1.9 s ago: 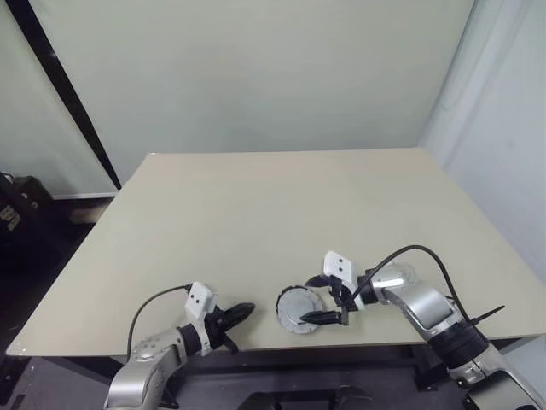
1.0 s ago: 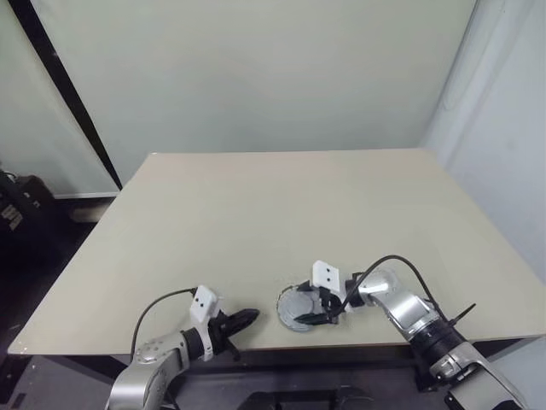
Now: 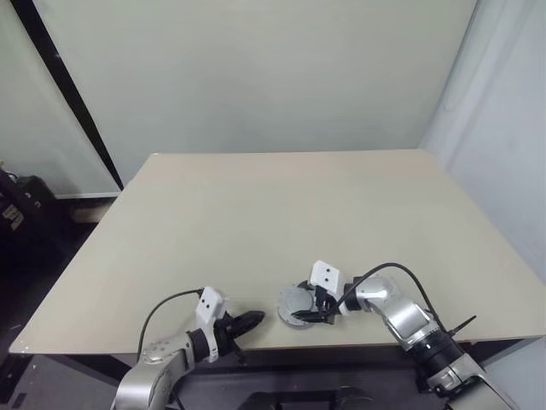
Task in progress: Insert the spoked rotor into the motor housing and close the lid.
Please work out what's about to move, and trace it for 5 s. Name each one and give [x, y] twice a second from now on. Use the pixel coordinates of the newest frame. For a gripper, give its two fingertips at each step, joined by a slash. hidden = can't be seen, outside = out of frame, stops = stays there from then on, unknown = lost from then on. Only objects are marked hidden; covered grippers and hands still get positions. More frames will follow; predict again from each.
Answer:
gray round lid: [299, 306] [299, 306] [299, 305] [300, 307] [301, 307] [299, 306] [295, 305] [294, 305] [293, 306] [291, 306] [285, 304]
round motor housing: [299, 307] [299, 307] [300, 308] [301, 309] [302, 309] [300, 308] [297, 308] [295, 308] [295, 308] [293, 308] [288, 307]
left gripper: [264, 313]/[263, 317] [270, 312]/[268, 315] [282, 307]/[280, 311] [287, 311]/[285, 315] [287, 309]/[285, 313] [285, 307]/[283, 310] [277, 303]/[275, 307] [276, 301]/[274, 305] [276, 300]/[274, 304] [273, 297]/[271, 302] [259, 294]/[258, 298]
right gripper: [291, 314]/[297, 286] [290, 314]/[297, 286] [290, 315]/[297, 286] [293, 313]/[301, 286] [302, 297]/[317, 277] [313, 289]/[334, 278] [312, 294]/[319, 296] [307, 299]/[310, 302] [306, 300]/[310, 303] [306, 299]/[309, 303] [302, 298]/[305, 305]

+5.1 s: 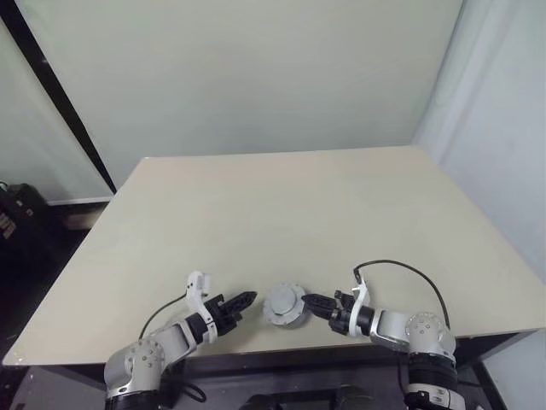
gray round lid: [284, 304] [282, 300] [282, 296] [279, 285] [278, 285] [277, 283] [275, 280] [246, 269] [219, 262] [206, 269] [202, 272]
round motor housing: [287, 307] [284, 303] [284, 300] [281, 289] [280, 288] [279, 287] [276, 284] [247, 272] [221, 264] [208, 271] [204, 274]
left gripper: [257, 293]/[255, 297] [260, 292]/[258, 297] [246, 280]/[243, 287] [255, 280]/[253, 300] [271, 276]/[267, 302] [278, 277]/[271, 298] [276, 272]/[269, 293] [250, 263]/[246, 282] [225, 255]/[224, 273] [207, 260]/[207, 278] [194, 264]/[200, 278]
right gripper: [301, 297]/[305, 305] [298, 294]/[302, 302] [299, 290]/[303, 299] [297, 281]/[301, 290] [296, 280]/[299, 290] [294, 279]/[299, 291] [291, 269]/[302, 284] [294, 280]/[310, 271] [297, 290]/[316, 262] [299, 296]/[316, 266] [303, 296]/[321, 267]

